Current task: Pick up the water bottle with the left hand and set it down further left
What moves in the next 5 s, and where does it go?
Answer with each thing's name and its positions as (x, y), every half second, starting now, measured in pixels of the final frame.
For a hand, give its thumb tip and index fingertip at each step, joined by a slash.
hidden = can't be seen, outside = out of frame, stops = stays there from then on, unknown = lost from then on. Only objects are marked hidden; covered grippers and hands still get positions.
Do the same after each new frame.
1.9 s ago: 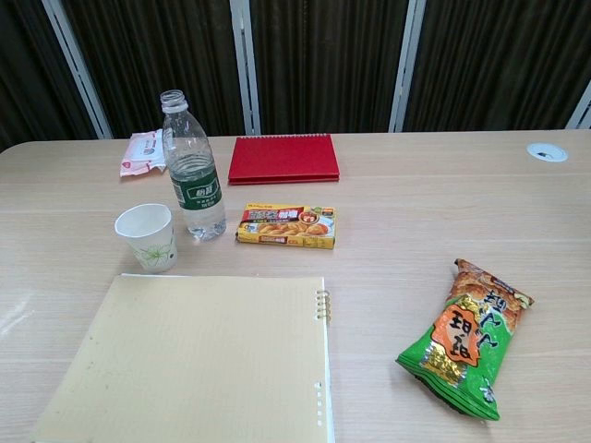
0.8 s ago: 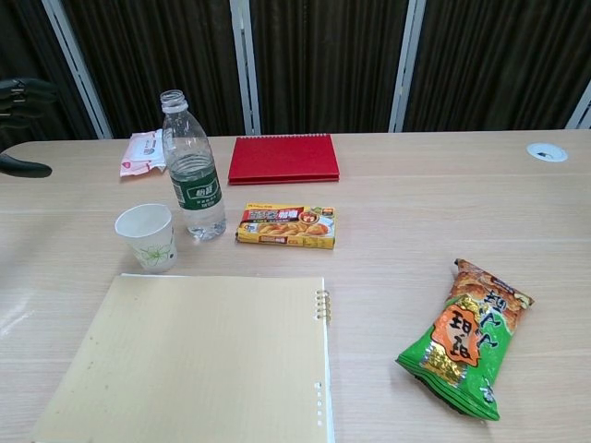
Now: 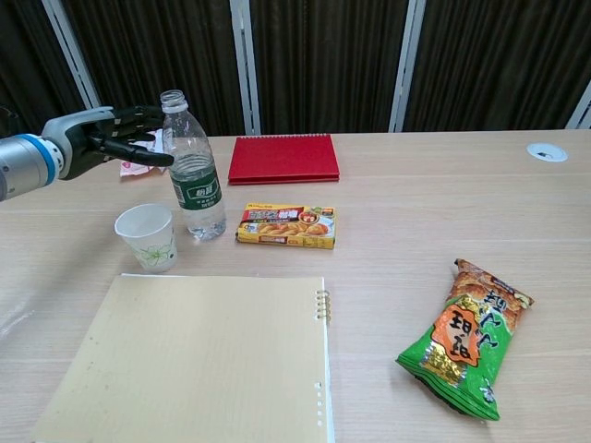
clear water bottle with green label: (193, 172) (193, 172) (199, 170) (207, 169) (201, 159) (150, 106) (87, 102) (43, 158) (58, 167) (55, 181) (54, 179)
black five-fingered robot hand: (173, 161)/(164, 113) (208, 167)/(199, 127) (223, 170)/(211, 135) (239, 170)/(238, 141) (228, 148)/(231, 135) (179, 99)/(183, 84) (119, 102)/(125, 85) (78, 166)/(87, 146) (94, 182)/(103, 157) (90, 200)/(98, 159) (88, 200)/(99, 158)

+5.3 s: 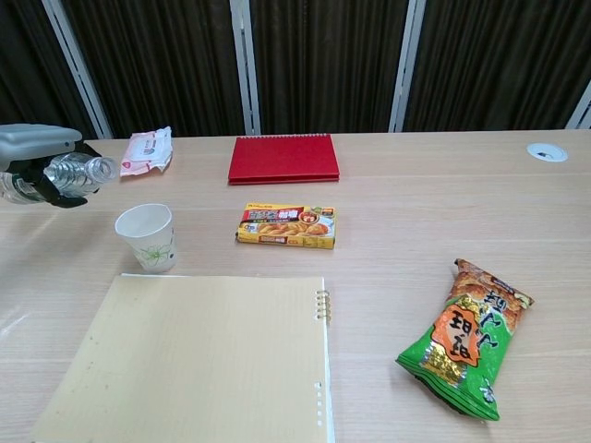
clear water bottle with green label: (54, 177) (55, 173) (57, 166) (55, 163) (56, 164) (63, 169) (66, 158) (71, 153) (82, 171) (86, 182) (77, 185)
black five-fingered robot hand: (87, 200)/(100, 157) (86, 199)/(103, 157) (84, 194)/(104, 152) (81, 191)/(102, 149) (83, 192)/(103, 150) (96, 192)/(108, 149) (101, 166)/(107, 144) (101, 146)/(102, 133) (112, 158)/(111, 142) (120, 170)/(118, 141) (100, 177)/(102, 130)

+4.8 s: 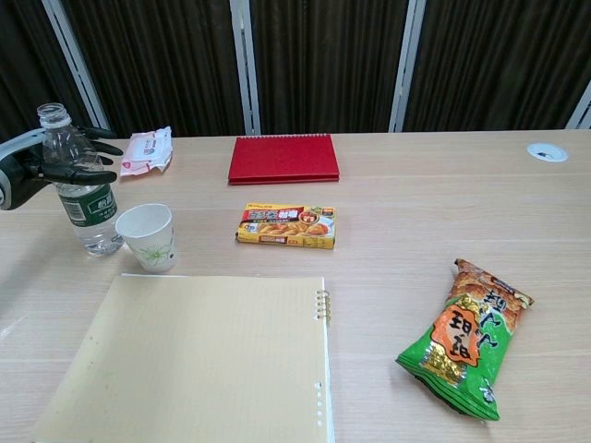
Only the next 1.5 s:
clear water bottle with green label: (82, 184) (70, 187) stops
black five-fingered robot hand: (116, 176)/(116, 135) (77, 178)/(81, 124) (24, 167)/(30, 102) outside

